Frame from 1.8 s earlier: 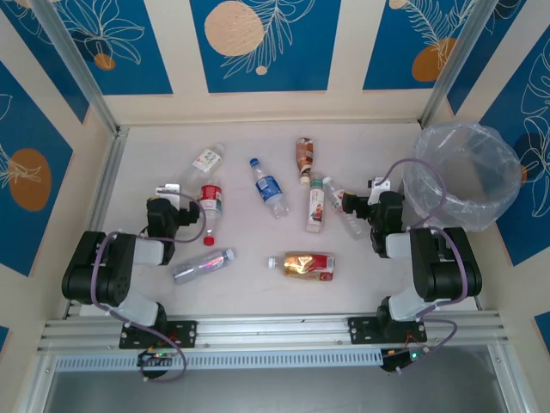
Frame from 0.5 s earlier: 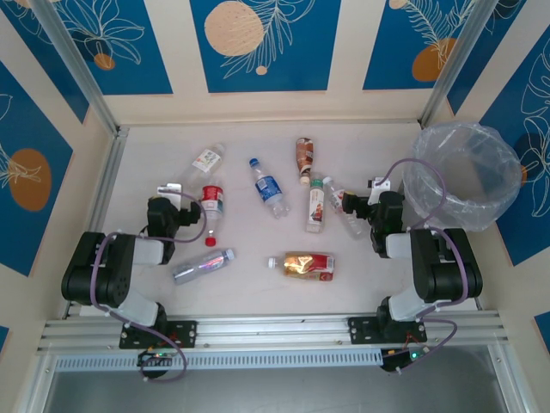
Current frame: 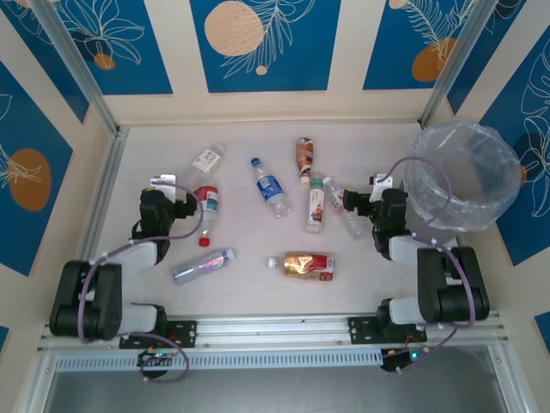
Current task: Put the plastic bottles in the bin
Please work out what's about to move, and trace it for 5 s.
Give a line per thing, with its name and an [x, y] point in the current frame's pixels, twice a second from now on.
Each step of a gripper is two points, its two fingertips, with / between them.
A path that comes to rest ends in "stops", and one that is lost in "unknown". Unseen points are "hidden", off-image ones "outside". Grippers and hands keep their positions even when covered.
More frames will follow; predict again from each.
red-capped water bottle: [207, 212] [207, 212] [209, 212] [211, 212] [217, 209] [223, 206] [231, 203] [258, 198] [285, 193] [305, 190] [310, 191]
robot's left gripper: [159, 189]/[190, 191] [147, 181]/[177, 170] [184, 211]/[215, 205] [203, 214]/[233, 213] [206, 215]/[234, 214] [213, 214]/[233, 214] [222, 210]/[238, 212] [243, 194]/[258, 198] [281, 197]/[293, 206] [298, 199]/[308, 209] [300, 196]/[314, 210]
robot's right gripper: [350, 189]/[378, 189] [358, 167]/[386, 173] [354, 174]/[380, 183] [349, 176]/[376, 185] [349, 182]/[376, 192] [349, 184]/[377, 194] [345, 181]/[371, 192] [321, 171]/[339, 185] [305, 163]/[320, 175] [302, 160]/[316, 170] [308, 161]/[319, 167]

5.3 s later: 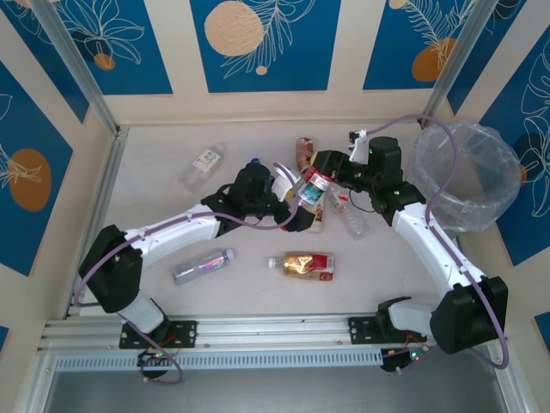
red-capped water bottle: [312, 192] [365, 167] [418, 143] [471, 118] hidden hidden hidden hidden hidden [454, 188] [454, 188]
robot's left gripper: [298, 195]/[316, 215] [264, 178]/[290, 191] [250, 189]/[278, 192] [252, 191]/[280, 192] [255, 192]/[283, 192] [252, 193]/[280, 193] [242, 197]/[270, 193] [223, 201]/[251, 193] [205, 216]/[231, 201] [182, 243]/[202, 217] [180, 284]/[185, 251]
robot's right gripper: [313, 159]/[323, 164] [353, 128]/[364, 133] [420, 83]/[439, 87] [486, 85]/[510, 93] [470, 116]/[492, 124] [451, 147]/[474, 155] [440, 153]/[470, 165] [424, 138]/[458, 154] [366, 131]/[396, 136] [318, 147]/[344, 148] [313, 151]/[340, 151]

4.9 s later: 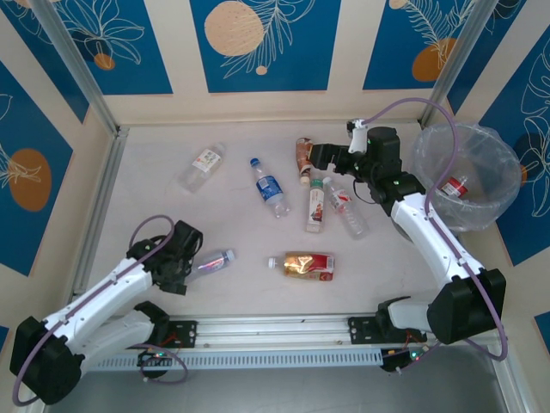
clear bottle with purple print: [203, 266] [203, 266] [203, 266] [205, 269] [209, 257] [218, 236] [237, 217] [251, 203] [255, 199] [257, 198] [260, 196]
robot's left gripper: [181, 281]/[188, 249] [180, 292]/[183, 259] [184, 288]/[186, 257] [184, 287]/[186, 270] [185, 272]/[187, 260] [192, 229]/[199, 218] [220, 199]/[229, 192] [239, 181]/[247, 175] [243, 177]/[251, 170] [244, 176]/[251, 169] [240, 180]/[260, 164]
robot's right gripper: [313, 150]/[339, 150] [313, 157]/[340, 157] [313, 158]/[340, 158] [312, 160]/[340, 161] [309, 162]/[337, 162] [301, 178]/[326, 180] [282, 200]/[301, 204] [265, 218]/[276, 215] [258, 223]/[265, 221] [260, 222]/[263, 221] [263, 219]/[267, 217]

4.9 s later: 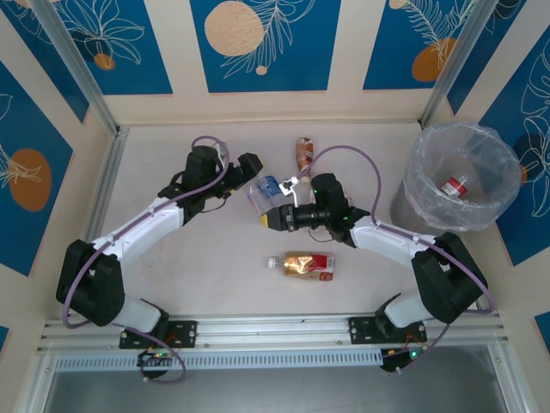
clear bottle with purple print: [259, 197] [278, 181] [307, 158] [351, 134] [430, 125] [462, 139] hidden hidden hidden hidden hidden
robot's left gripper: [240, 180]/[259, 164] [238, 172]/[257, 157] [209, 169]/[229, 153] [204, 184]/[225, 167] [208, 189]/[230, 173] [211, 189]/[234, 174] [211, 191]/[234, 175] [211, 191]/[234, 176] [207, 191]/[230, 175] [200, 200]/[222, 183] [187, 201]/[209, 183]
robot's right gripper: [262, 219]/[266, 218] [269, 216]/[273, 215] [296, 197]/[300, 196] [342, 163]/[347, 163] [403, 155]/[411, 158] [434, 160]/[443, 168] [433, 159]/[448, 176] [399, 155]/[420, 171] [359, 161]/[385, 169] [309, 189]/[333, 182] [291, 256]/[299, 227]

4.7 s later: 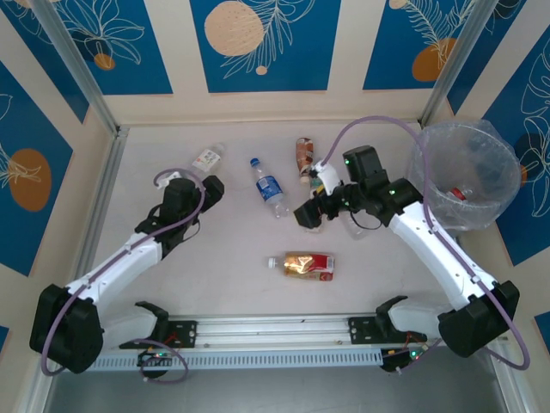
gold and red bottle: [303, 265] [303, 265] [303, 265] [303, 265] [303, 265] [303, 265] [303, 265] [305, 266] [306, 260] [310, 235] [324, 201]
robot's left gripper: [193, 200]/[215, 183] [185, 203]/[208, 185] [179, 208]/[202, 190] [177, 212]/[199, 193] [174, 215]/[196, 195] [173, 215]/[195, 196] [174, 216]/[196, 196] [175, 217]/[197, 197] [176, 217]/[198, 197] [188, 210]/[210, 192] [198, 205]/[219, 187]
robot's right gripper: [295, 213]/[314, 194] [296, 270]/[298, 238] [299, 282]/[294, 252] [294, 280]/[290, 251] [298, 283]/[292, 255] [299, 284]/[293, 256] [299, 285]/[292, 257] [298, 282]/[295, 260] [299, 274]/[298, 255] [293, 241]/[297, 222] [304, 202]/[316, 185]

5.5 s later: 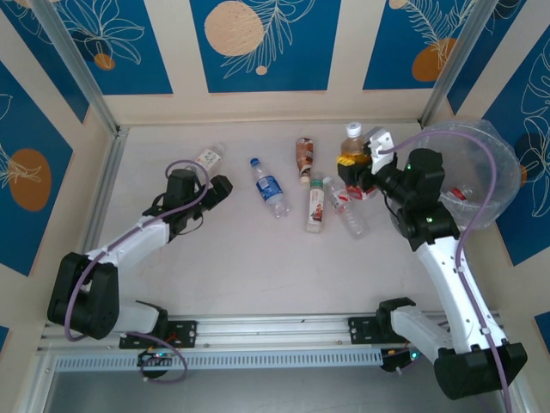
gold and red bottle: [358, 163] [424, 137] [433, 153] [438, 172] [440, 182] [440, 182] hidden [440, 182] stops
robot's left gripper: [207, 202]/[227, 185] [208, 201]/[228, 184] [211, 204]/[230, 188] [213, 204]/[233, 187] [216, 202]/[235, 185] [221, 200]/[243, 185] [234, 191]/[260, 181] [205, 170]/[234, 172] [167, 163]/[196, 167] [175, 167]/[202, 173] [182, 171]/[208, 174]
robot's right gripper: [340, 156]/[358, 143] [411, 121]/[437, 116] [442, 123]/[471, 123] [437, 141]/[468, 143] [438, 144]/[477, 155] [427, 138]/[459, 155] [374, 144]/[405, 153] [339, 164]/[370, 167] [339, 165]/[370, 168] stops

